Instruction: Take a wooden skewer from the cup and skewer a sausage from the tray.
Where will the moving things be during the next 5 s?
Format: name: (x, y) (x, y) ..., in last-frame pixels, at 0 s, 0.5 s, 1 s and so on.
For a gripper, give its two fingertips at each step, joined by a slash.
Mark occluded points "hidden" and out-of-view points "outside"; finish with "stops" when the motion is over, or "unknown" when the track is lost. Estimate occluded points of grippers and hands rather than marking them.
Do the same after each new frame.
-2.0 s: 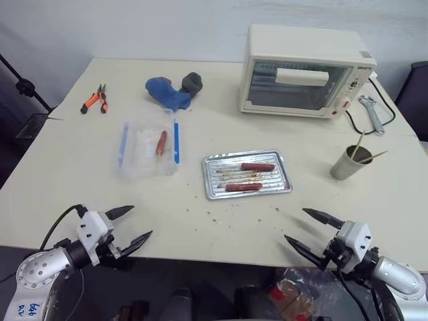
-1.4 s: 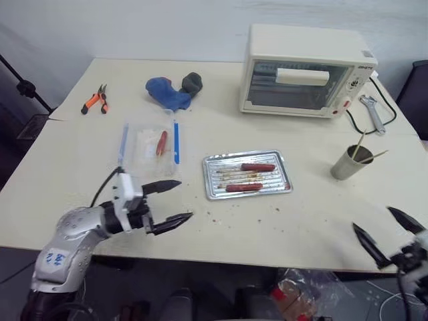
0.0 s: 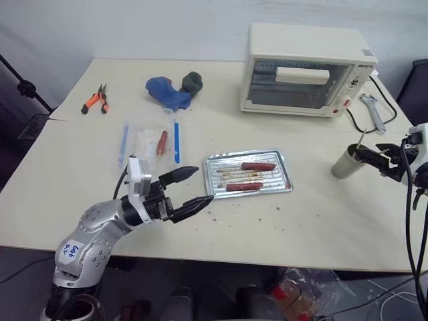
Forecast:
wooden skewer: (364, 161) (369, 152) (379, 135) (257, 156) (233, 170) (232, 172) (169, 195) (134, 204) (145, 201) (151, 200) (153, 202)
left gripper: (199, 168)/(214, 196) (200, 168)/(216, 197) (202, 169)/(216, 199) (224, 159)/(237, 193) (241, 160)/(250, 179) (236, 166)/(240, 173) (172, 192)/(174, 196) (136, 202)/(139, 205) (148, 199)/(151, 201) (154, 198)/(156, 201) (155, 200)/(158, 203)
right gripper: (375, 145)/(355, 151) (377, 136)/(374, 139) (400, 114)/(398, 116) (281, 131)/(279, 133) (256, 146)/(253, 148) (261, 152)/(258, 155) (310, 188)/(302, 210) (271, 166)/(263, 195) (241, 174)/(235, 198) (228, 178)/(225, 191) (228, 176)/(222, 188)

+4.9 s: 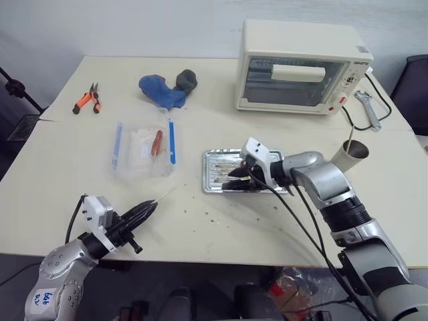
wooden skewer: (153, 203) (154, 202) (160, 199) (165, 198) (166, 199) (167, 199) (177, 205) (188, 207) (192, 207) (193, 207) (197, 209)
red sausage: (240, 185) (239, 186) (238, 187) (237, 185) (238, 187) (238, 187) (238, 193) (240, 197) (241, 198) (243, 199) (246, 202)
left gripper: (155, 200)/(158, 203) (156, 200)/(158, 203) (163, 196)/(166, 199) (168, 194)/(171, 198) (170, 196)/(172, 199) (171, 196)/(173, 199) (180, 202)/(182, 206) (189, 205)/(190, 209) (193, 204)/(194, 209) (195, 204)/(196, 209) (198, 207)/(199, 211)
right gripper: (227, 175)/(221, 187) (229, 180)/(225, 191) (231, 182)/(228, 191) (227, 178)/(223, 192) (229, 180)/(225, 193) (230, 182)/(227, 192) (230, 189)/(230, 197) (232, 195)/(234, 203) (233, 195)/(235, 203) (235, 195)/(236, 203) (238, 199)/(239, 207)

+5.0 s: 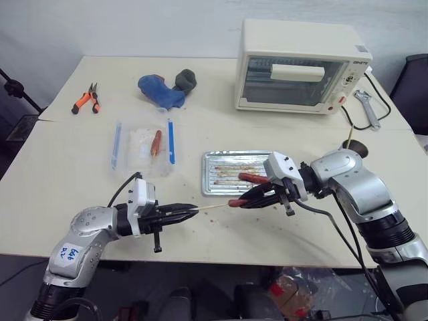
wooden skewer: (197, 209) (199, 207) (200, 208) (197, 212) (196, 213) (198, 214) (209, 210) (213, 207) (224, 210) (168, 171) (143, 122)
red sausage: (246, 202) (248, 201) (248, 204) (247, 208) (247, 209) (246, 210) (244, 209) (242, 207) (251, 210) (193, 154) (152, 103)
left gripper: (198, 207)/(199, 211) (200, 205)/(201, 210) (201, 206)/(202, 211) (198, 209)/(199, 214) (197, 211)/(198, 216) (199, 212)/(201, 217) (210, 208)/(211, 213) (214, 205)/(215, 210) (225, 207)/(226, 213) (165, 170)/(168, 174) (142, 122)/(146, 123)
right gripper: (238, 199)/(239, 207) (240, 198)/(242, 206) (241, 200)/(242, 208) (239, 204)/(241, 212) (238, 206)/(240, 214) (238, 207)/(240, 215) (236, 206)/(238, 214) (234, 203)/(235, 211) (221, 203)/(225, 219) (274, 175)/(272, 210) (286, 150)/(266, 186)

